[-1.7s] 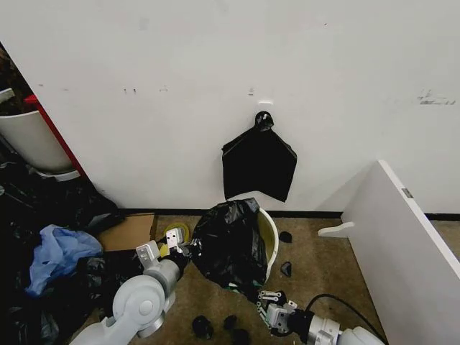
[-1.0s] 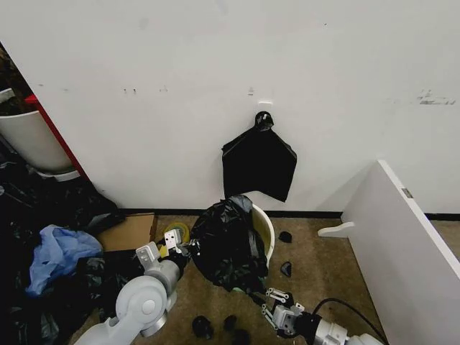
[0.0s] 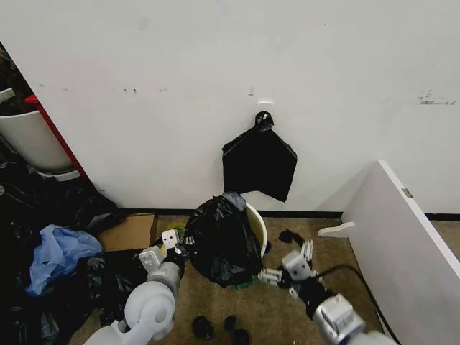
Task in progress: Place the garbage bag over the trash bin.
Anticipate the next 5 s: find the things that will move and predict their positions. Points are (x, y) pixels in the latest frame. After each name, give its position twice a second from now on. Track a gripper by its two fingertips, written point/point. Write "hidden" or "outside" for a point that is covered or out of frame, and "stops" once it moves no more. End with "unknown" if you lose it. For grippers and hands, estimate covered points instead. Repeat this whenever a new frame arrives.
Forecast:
black garbage bag: (223, 241) (227, 243) (231, 244) (232, 241) (237, 240) (240, 239) (236, 238) (248, 246) (258, 257) stops
light green trash bin: (227, 243) (231, 244) (234, 246) (234, 242) (237, 242) (238, 241) (233, 240) (243, 247) (254, 258) stops
robot's left gripper: (192, 233)/(193, 233) (197, 232)/(198, 232) (198, 232)/(199, 232) (195, 229)/(196, 229) (199, 226)/(199, 226) (203, 226)/(204, 226) (192, 229)/(193, 228) (208, 226)/(209, 226) (215, 230)/(215, 230) stops
robot's right gripper: (283, 234)/(254, 254) (259, 243)/(241, 255) (259, 243)/(256, 245) (271, 235)/(271, 235) (288, 230)/(288, 230) (287, 235)/(287, 236) (310, 230)/(296, 231) (303, 211)/(288, 207) (293, 207)/(279, 205) (283, 209)/(277, 209) (281, 209)/(281, 209)

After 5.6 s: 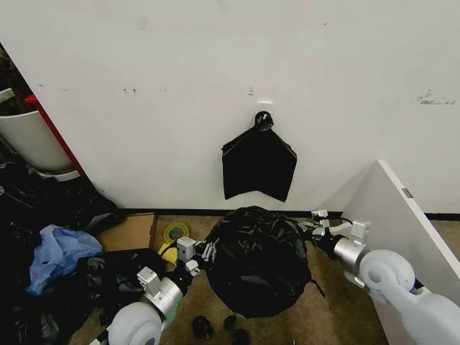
black garbage bag: (258, 262) (247, 254) (233, 246) (219, 230) (224, 236) (226, 238) (228, 240) (229, 241) (231, 242) (232, 242) (240, 247)
light green trash bin: (257, 263) (246, 255) (233, 250) (220, 236) (224, 241) (227, 243) (228, 244) (229, 244) (231, 245) (232, 245) (240, 250)
robot's left gripper: (220, 231)/(221, 231) (210, 234)/(210, 234) (200, 246)/(201, 245) (183, 232)/(184, 232) (190, 236)/(191, 235) (192, 237)/(193, 237) (193, 238)/(193, 237) (195, 238)/(195, 238) (193, 237)/(193, 236) (188, 230)/(188, 230) (209, 232)/(209, 232)
robot's right gripper: (283, 219)/(283, 219) (293, 207)/(288, 207) (288, 209)/(270, 210) (267, 272)/(249, 284) (258, 274)/(241, 281) (250, 276)/(242, 279) (245, 280)/(245, 280) (251, 288)/(251, 288) (259, 291)/(254, 295) (283, 258)/(265, 262) (261, 250)/(260, 250)

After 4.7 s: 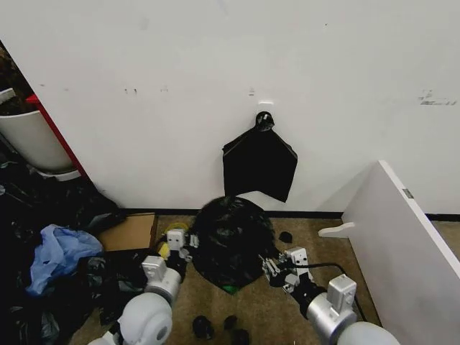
black garbage bag: (233, 242) (246, 252) (260, 263) (266, 267) (269, 270) (273, 275) (277, 280) (279, 283) (277, 283) (267, 275) (256, 264)
light green trash bin: (233, 245) (245, 254) (259, 265) (265, 268) (268, 271) (272, 276) (276, 281) (279, 283) (276, 284) (266, 276) (254, 265)
robot's left gripper: (194, 225)/(194, 225) (214, 233)/(214, 233) (227, 238)/(228, 238) (231, 239)/(232, 240) (236, 242)/(236, 242) (241, 246)/(242, 246) (244, 248)/(244, 248) (245, 249)/(245, 250) (241, 248)/(242, 248) (238, 247)/(238, 247) (231, 246)/(231, 246)
robot's right gripper: (264, 248)/(255, 251) (260, 254)/(260, 254) (245, 267)/(245, 267) (264, 256)/(264, 256) (256, 251)/(256, 251) (255, 253)/(254, 254) (254, 254)/(253, 254) (256, 257)/(256, 257) (261, 257)/(261, 257) (245, 257)/(245, 257) (261, 240)/(247, 249)

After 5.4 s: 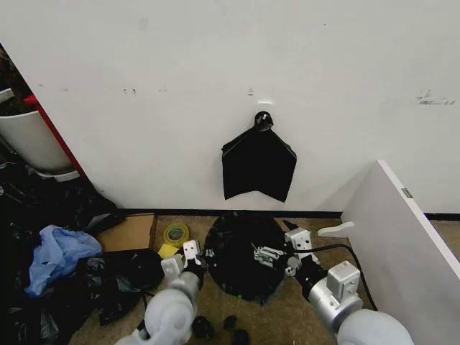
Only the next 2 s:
black garbage bag: (247, 256) (245, 250) stops
robot's left gripper: (213, 246)/(214, 246) (211, 244)/(215, 242) (201, 250)/(217, 244) (186, 232)/(215, 234) (155, 233)/(194, 237)
robot's right gripper: (280, 223)/(251, 234) (284, 229)/(253, 239) (284, 231)/(253, 241) (307, 220)/(275, 222) (356, 247)/(319, 246)

